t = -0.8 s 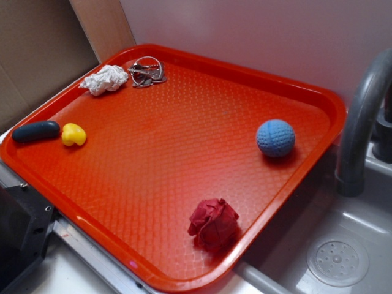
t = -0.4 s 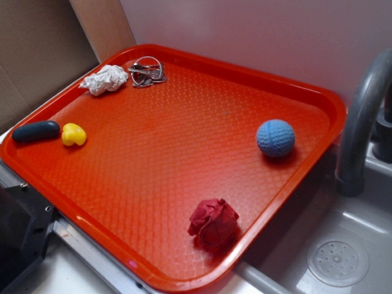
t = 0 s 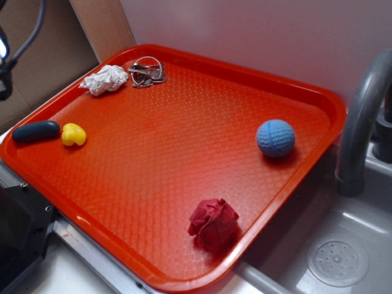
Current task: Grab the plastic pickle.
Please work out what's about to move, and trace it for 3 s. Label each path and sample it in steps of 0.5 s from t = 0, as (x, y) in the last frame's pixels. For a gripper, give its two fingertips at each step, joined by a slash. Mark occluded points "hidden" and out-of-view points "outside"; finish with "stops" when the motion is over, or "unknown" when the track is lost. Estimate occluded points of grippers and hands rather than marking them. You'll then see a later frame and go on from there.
dark green plastic pickle: (36, 132) (36, 132) (36, 132) (36, 132) (38, 113) (39, 90) (41, 66)
robot's right gripper: (3, 46)/(14, 72) (15, 84)/(17, 110) (27, 110)/(41, 135) (28, 109)/(41, 134) (45, 115)/(54, 131) (41, 118)/(48, 132) (52, 74)/(65, 86)

